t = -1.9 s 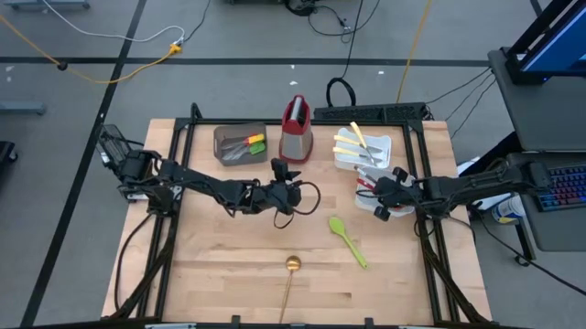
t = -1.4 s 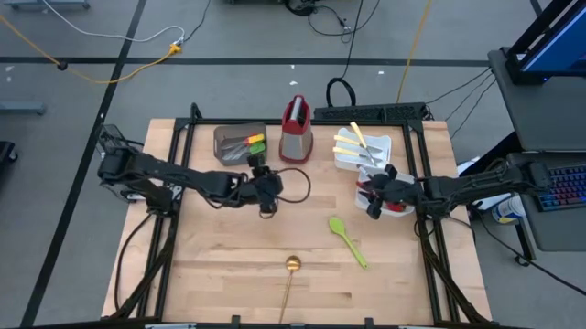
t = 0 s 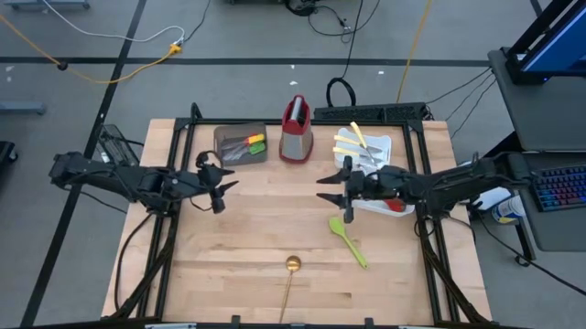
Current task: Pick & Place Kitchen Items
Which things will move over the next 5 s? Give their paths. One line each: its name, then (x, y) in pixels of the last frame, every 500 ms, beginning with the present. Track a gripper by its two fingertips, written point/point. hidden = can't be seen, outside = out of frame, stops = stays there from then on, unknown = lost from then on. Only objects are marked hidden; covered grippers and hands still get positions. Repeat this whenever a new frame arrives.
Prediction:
robot's left gripper: (236, 172)/(239, 181) (237, 173)/(240, 182) (237, 173)/(240, 182) (237, 173)/(240, 182) (237, 173)/(240, 182) (237, 173)/(240, 182) (237, 173)/(240, 182) (238, 172)/(241, 181) (242, 183)/(244, 192) stops
robot's right gripper: (317, 193)/(317, 182) (314, 196)/(314, 185) (314, 196)/(314, 185) (314, 196)/(314, 185) (314, 196)/(314, 185) (315, 190)/(315, 180) (315, 182)/(316, 172) (316, 229)/(313, 217) (307, 256)/(302, 240) (304, 266)/(298, 252) (328, 243)/(328, 230)

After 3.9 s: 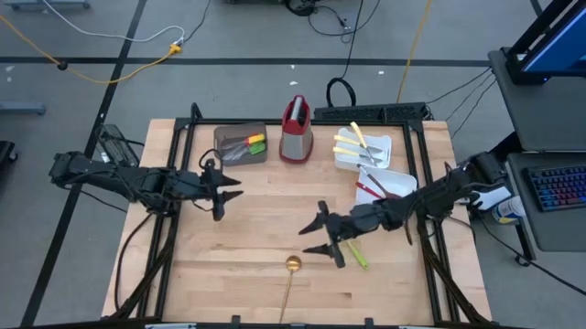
green plastic spoon: (347, 240) (347, 240) (347, 240) (347, 240) (348, 240) (341, 240) (323, 246) (310, 255) (308, 247) stops
robot's left gripper: (242, 182)/(244, 191) (242, 183)/(244, 192) (242, 184)/(244, 192) (242, 184)/(243, 193) (242, 184)/(243, 193) (242, 184)/(243, 193) (243, 187)/(243, 196) (265, 196)/(264, 206) (296, 210)/(293, 221) (306, 218)/(302, 231) (305, 220)/(305, 221)
robot's right gripper: (303, 250)/(299, 234) (304, 266)/(298, 252) (323, 245)/(322, 232) (347, 245)/(349, 233) (344, 241)/(347, 230) (342, 236)/(342, 235) (314, 253)/(313, 252) (308, 256)/(307, 255) (308, 249)/(307, 247) stops

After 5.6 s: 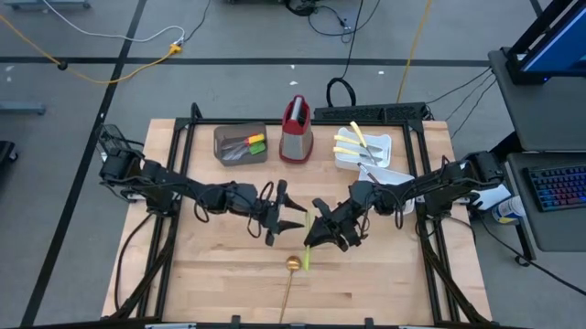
green plastic spoon: (307, 241) (305, 238) (303, 225) (304, 221) (302, 208) (295, 190) (289, 184) (292, 192) stops
robot's left gripper: (307, 212)/(304, 225) (313, 211)/(310, 223) (310, 212)/(309, 216) (302, 200)/(302, 203) (294, 189)/(294, 191) (280, 165)/(280, 167) (278, 160)/(277, 161) (288, 163)/(288, 163) (293, 165)/(292, 165) (294, 164)/(293, 165) (299, 166)/(298, 166)
robot's right gripper: (306, 246)/(306, 245) (304, 238)/(304, 237) (302, 233)/(300, 230) (296, 230)/(295, 225) (302, 210)/(302, 206) (308, 205)/(310, 197) (308, 201)/(314, 190) (312, 190)/(316, 180) (297, 180)/(301, 173) (293, 178)/(294, 172) (293, 181)/(295, 175)

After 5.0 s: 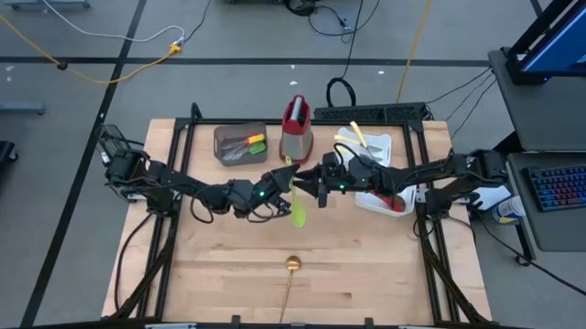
green plastic spoon: (296, 195) (297, 183) (298, 179) (301, 176) (303, 173) (306, 171) (310, 171) (313, 170) (331, 174) (354, 178) (368, 180)
robot's left gripper: (299, 166)/(298, 166) (297, 152)/(297, 152) (298, 152)/(297, 153) (290, 152)/(289, 153) (289, 157)/(288, 157) (287, 151)/(286, 152) (296, 158)/(295, 159) (297, 161)/(297, 163) (288, 156)/(290, 165) (285, 159)/(288, 168) (293, 186)/(294, 199)
robot's right gripper: (293, 181)/(295, 175) (293, 180)/(295, 173) (294, 179)/(294, 177) (300, 173)/(300, 172) (301, 173)/(301, 170) (299, 173)/(302, 162) (299, 166)/(301, 161) (303, 169)/(303, 168) (328, 175)/(329, 173) (358, 178)/(359, 177) (370, 180)/(371, 180)

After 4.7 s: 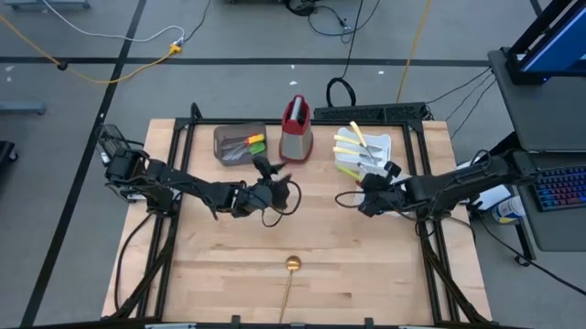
green plastic spoon: (363, 179) (371, 181) (379, 183) (379, 186) (377, 188) stops
robot's left gripper: (286, 162)/(291, 172) (282, 178)/(283, 191) (258, 164)/(260, 178) stops
robot's right gripper: (364, 182)/(364, 181) (374, 178)/(375, 177) (374, 179)/(376, 176) (371, 184)/(377, 176) (361, 187)/(366, 179) (334, 193)/(337, 183) (325, 201)/(328, 191) (321, 201)/(324, 191) stops

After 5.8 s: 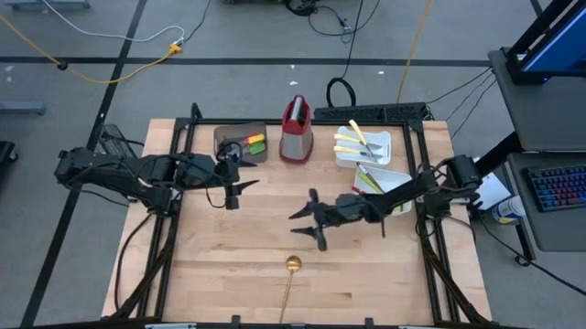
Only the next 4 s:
robot's left gripper: (258, 165)/(259, 179) (258, 165)/(260, 179) (254, 183)/(256, 196) (254, 202)/(256, 214) (254, 209)/(255, 222) stops
robot's right gripper: (291, 228)/(290, 217) (288, 230)/(286, 219) (289, 231)/(288, 220) (290, 232)/(289, 221) (290, 258)/(286, 244) (294, 261)/(293, 249) (296, 266)/(295, 258) (294, 260)/(294, 258) (292, 250)/(292, 250)

